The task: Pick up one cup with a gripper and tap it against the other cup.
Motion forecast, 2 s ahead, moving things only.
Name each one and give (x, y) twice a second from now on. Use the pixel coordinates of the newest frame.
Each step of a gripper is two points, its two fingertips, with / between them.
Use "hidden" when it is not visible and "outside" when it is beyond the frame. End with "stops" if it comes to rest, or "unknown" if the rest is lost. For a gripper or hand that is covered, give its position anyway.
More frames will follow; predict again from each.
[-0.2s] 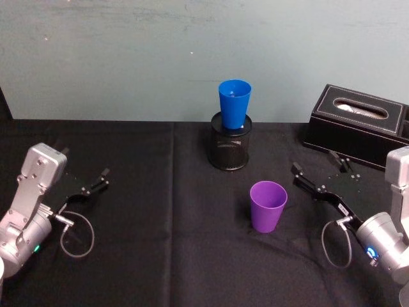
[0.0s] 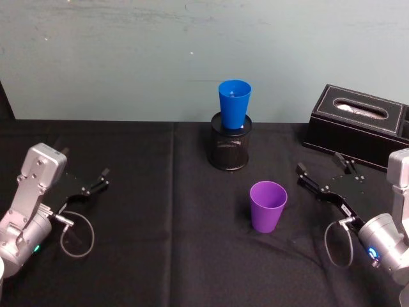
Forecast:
robot's right gripper: (298, 169)/(334, 159) (302, 177)/(337, 167) (301, 185)/(336, 175) stops

